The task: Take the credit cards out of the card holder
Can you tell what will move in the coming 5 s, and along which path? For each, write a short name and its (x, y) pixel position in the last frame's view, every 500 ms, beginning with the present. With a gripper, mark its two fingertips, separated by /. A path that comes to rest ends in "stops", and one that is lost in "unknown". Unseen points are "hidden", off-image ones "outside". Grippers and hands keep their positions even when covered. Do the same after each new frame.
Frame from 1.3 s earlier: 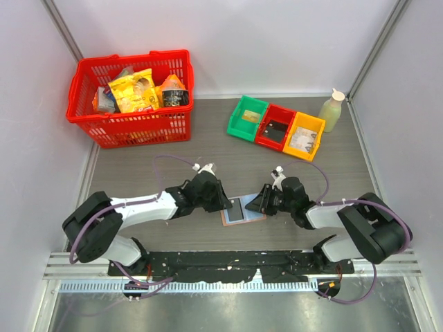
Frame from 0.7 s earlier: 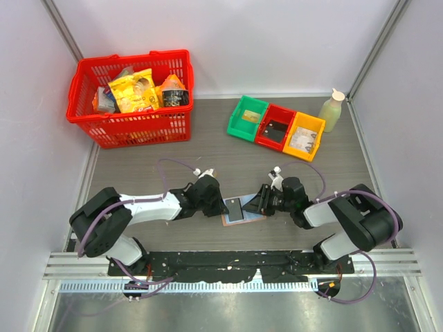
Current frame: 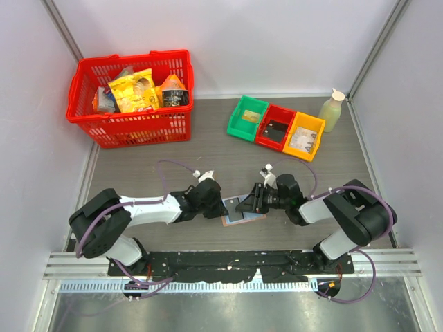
black credit card: (234, 210) (234, 210) (233, 209) (233, 209) (235, 209) (239, 208) (243, 207) (246, 206) (247, 205) (251, 205) (263, 199)
robot's left gripper: (227, 213)/(227, 213) (227, 213)/(227, 213) (227, 213)/(227, 213) (227, 213)/(227, 213) (227, 213)/(227, 213) (227, 213)/(227, 213) (224, 215)/(224, 215) (223, 208)/(229, 207) (241, 205)/(242, 205) (238, 206)/(238, 206) (229, 205)/(233, 204)
robot's right gripper: (237, 207)/(240, 208) (241, 207)/(244, 208) (237, 208)/(239, 209) (232, 210)/(235, 211) (234, 209)/(236, 209) (240, 207)/(242, 208) (247, 209)/(247, 209) (253, 205)/(253, 205) (252, 207)/(252, 207) (256, 206)/(256, 206) (269, 200)/(269, 200)

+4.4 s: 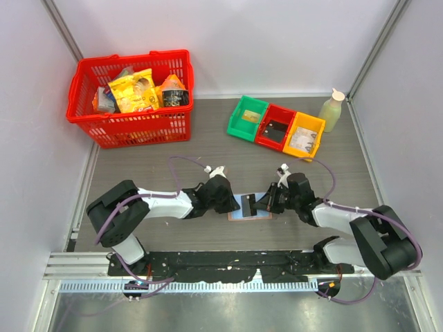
black credit card: (249, 205) (264, 201) (257, 189) (247, 201) (239, 201) (231, 183) (233, 175) (269, 133) (275, 133) (277, 134) (279, 135)
robot's left gripper: (238, 206)/(238, 206) (231, 206)/(234, 205) (222, 177)/(240, 183) (237, 186)/(245, 201) (238, 200)/(238, 200) (229, 180)/(229, 180) (229, 171)/(230, 171) (161, 154)/(183, 148) (140, 175)/(165, 168) (135, 174)/(160, 167) (124, 173)/(149, 165)
robot's right gripper: (255, 206)/(255, 206) (268, 201)/(268, 201) (262, 190)/(262, 190) (251, 202)/(251, 202) (246, 200)/(250, 193) (239, 190)/(245, 185) (240, 179)/(240, 179) (269, 139)/(269, 139) (276, 126)/(276, 126) (273, 128)/(281, 132) (299, 104)/(321, 112)

